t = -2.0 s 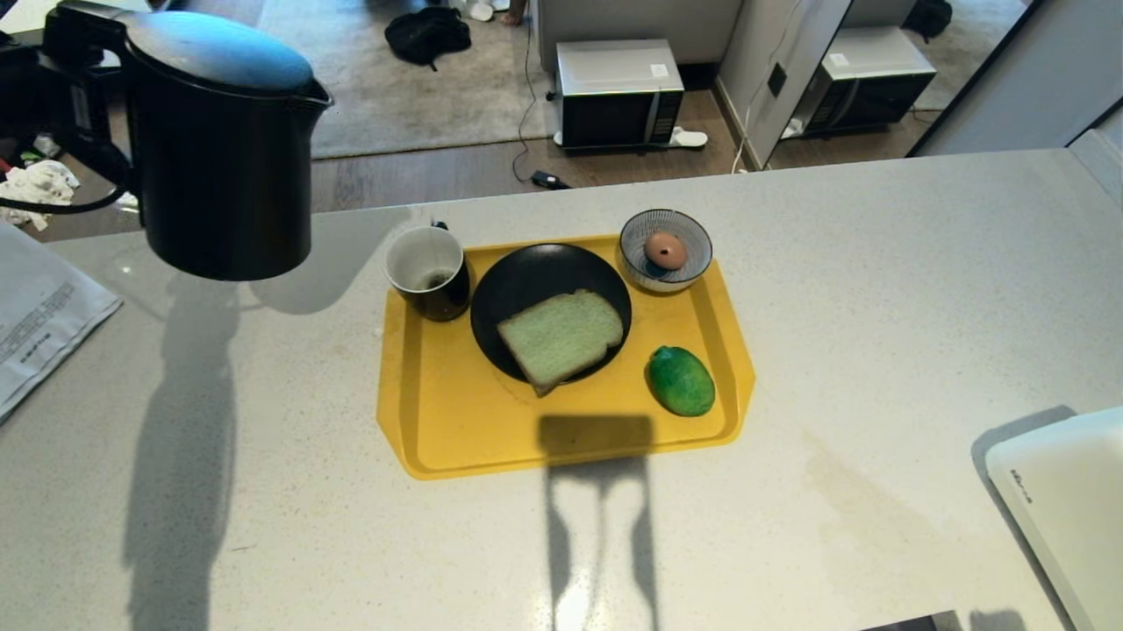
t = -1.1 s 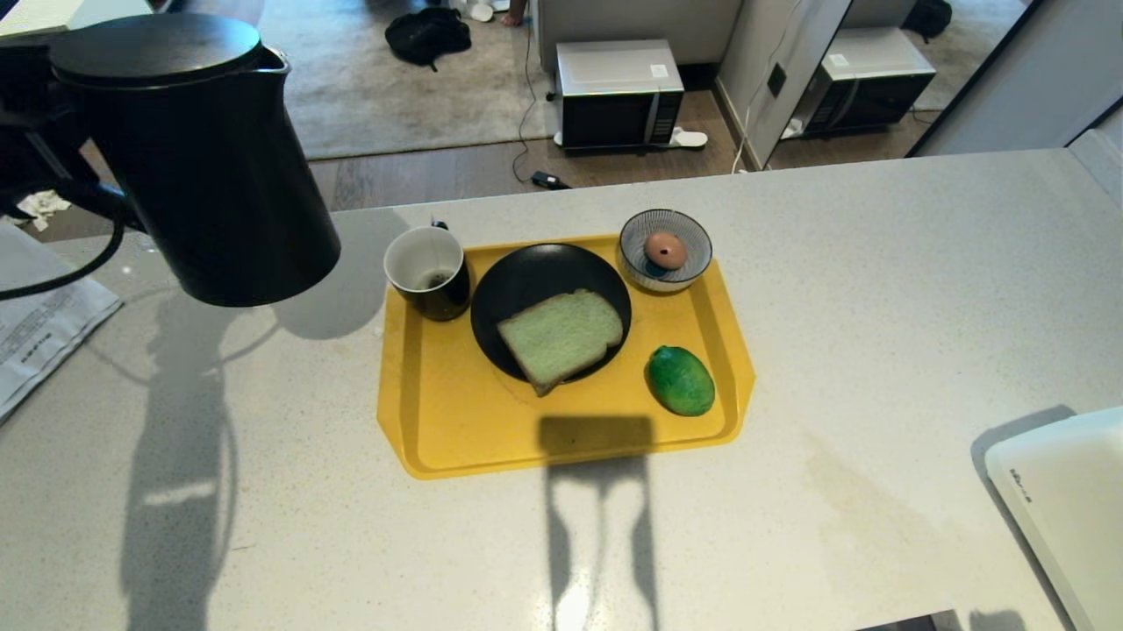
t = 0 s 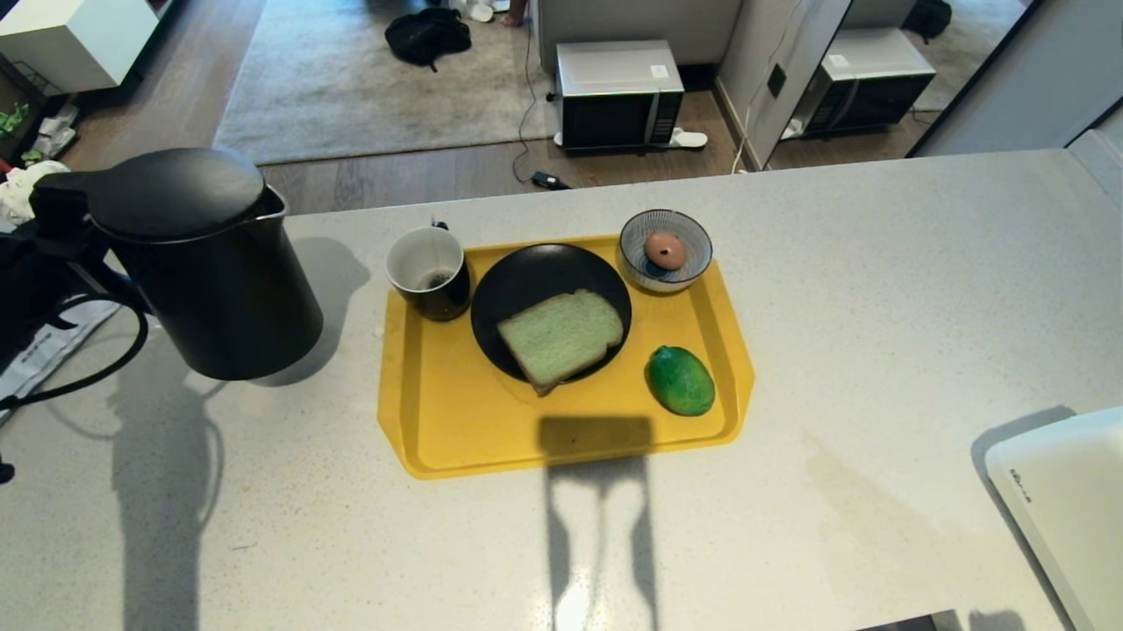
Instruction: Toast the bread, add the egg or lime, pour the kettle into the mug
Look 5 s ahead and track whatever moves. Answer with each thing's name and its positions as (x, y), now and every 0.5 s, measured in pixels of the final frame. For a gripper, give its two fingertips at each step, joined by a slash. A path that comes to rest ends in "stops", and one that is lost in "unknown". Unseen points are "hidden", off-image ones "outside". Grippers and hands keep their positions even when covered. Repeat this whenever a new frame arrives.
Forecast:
black kettle: (195, 261) (223, 273) (239, 278) (242, 287) (232, 307) (222, 306) (240, 301) (246, 301) stops
robot's left gripper: (97, 206)/(123, 209) (135, 215)/(159, 219) (156, 231)/(178, 234) (164, 263)/(186, 266) (141, 275)/(164, 278) (133, 278)/(156, 280) (117, 277)/(175, 282) (111, 319)/(190, 323) (59, 309)/(161, 317) outside/(118, 266) outside/(46, 204)

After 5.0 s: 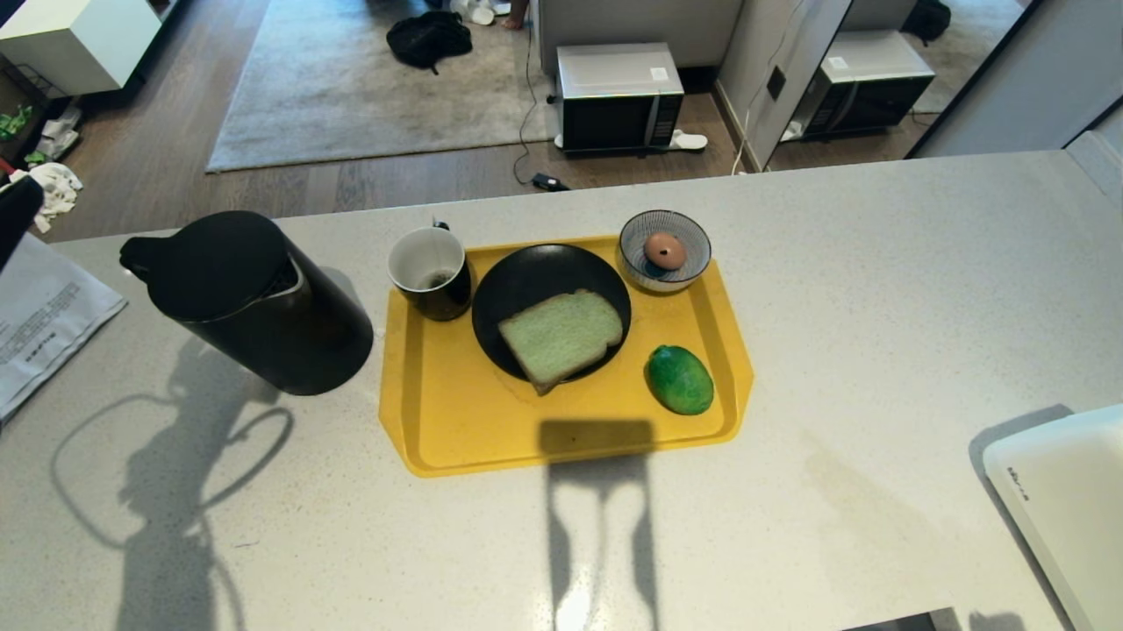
robot's left gripper: outside/(46, 204) outside outside outside outside outside outside stops

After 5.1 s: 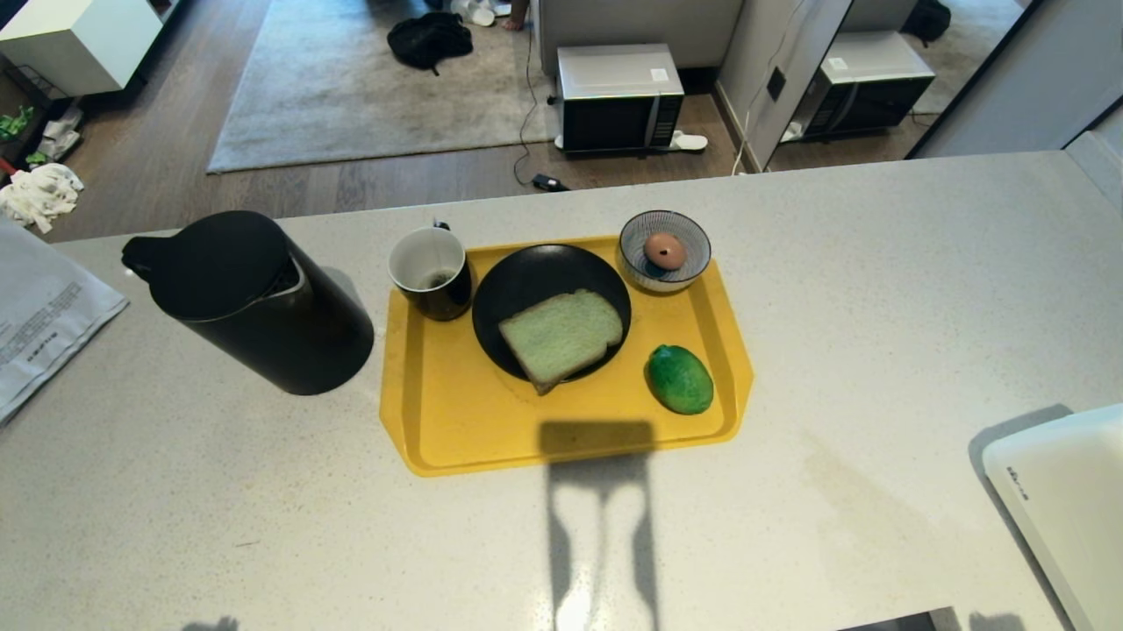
black kettle: (251, 300) (251, 300) (276, 292) (337, 274) (399, 256) (415, 251) (415, 252) (415, 252) (434, 254) (454, 255) (465, 256)

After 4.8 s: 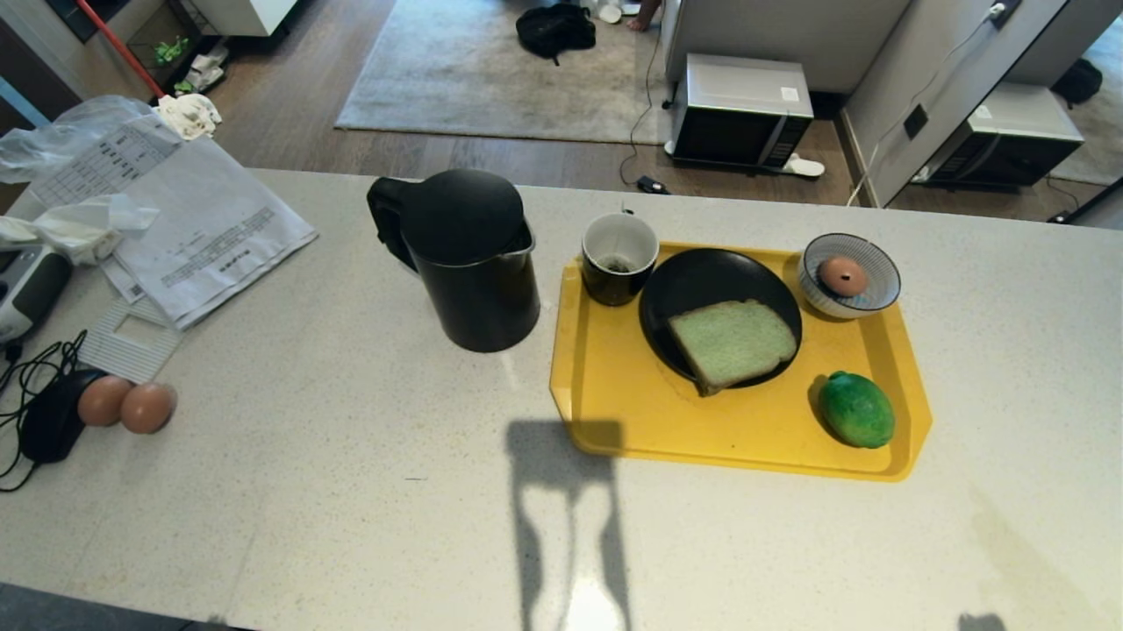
black kettle: (465, 256) (465, 256) (465, 256) (463, 254) (461, 250) (460, 245) (458, 241) (457, 236) (456, 233) (460, 237) (465, 244)

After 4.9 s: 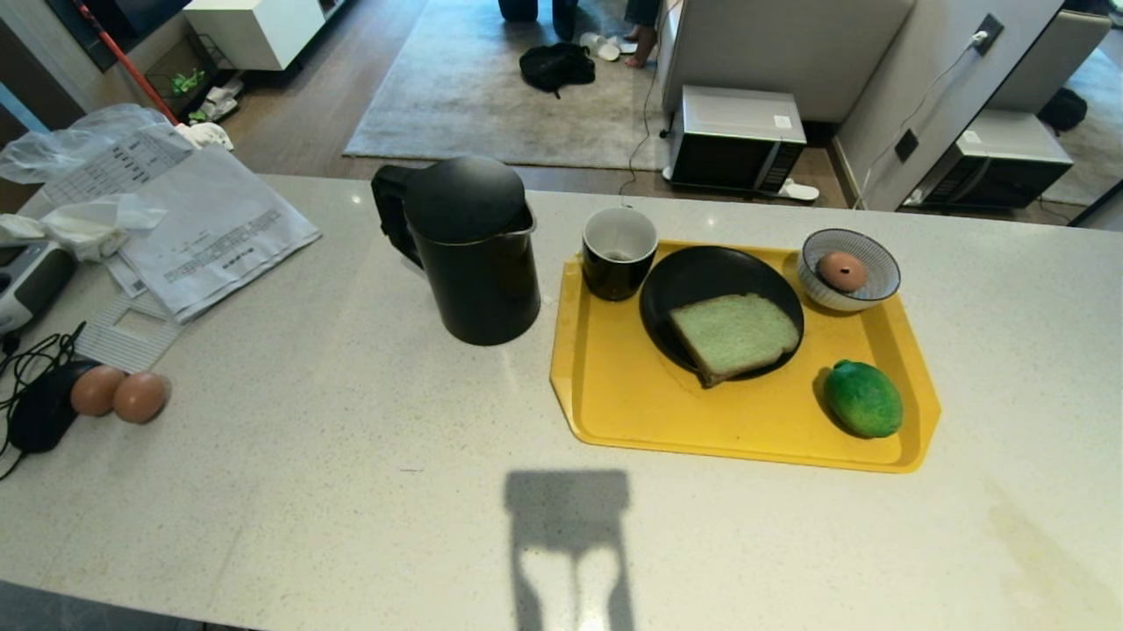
black kettle: (465, 247) (464, 237) (460, 225) (456, 214) stops

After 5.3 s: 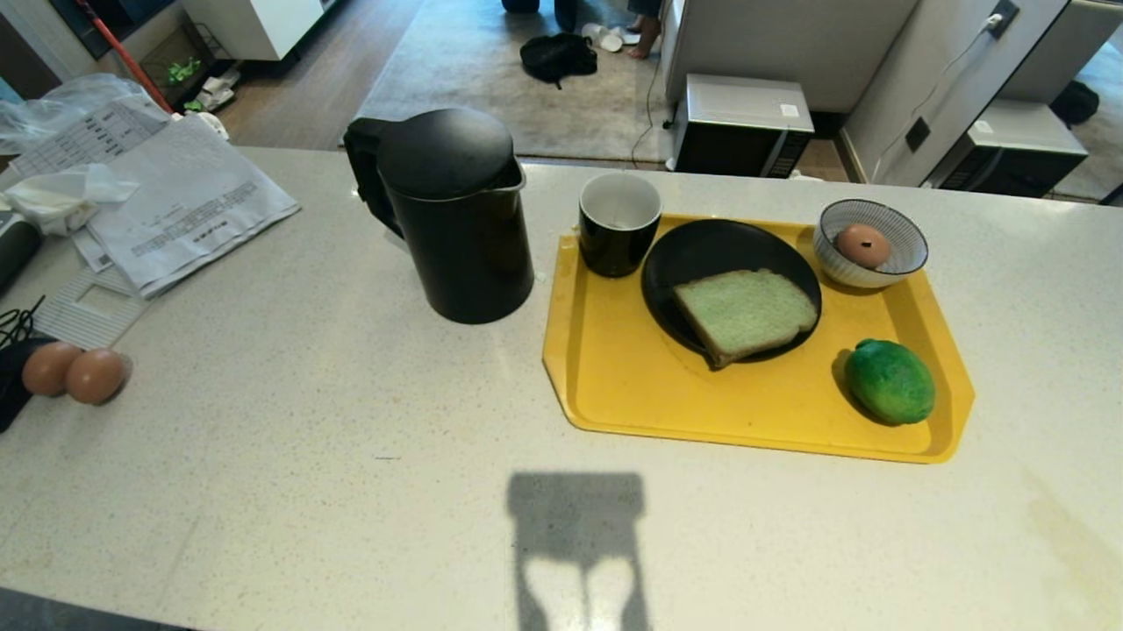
black kettle: (449, 212) (449, 212) (445, 213) (436, 213) (434, 213) (350, 231) (310, 240) stops

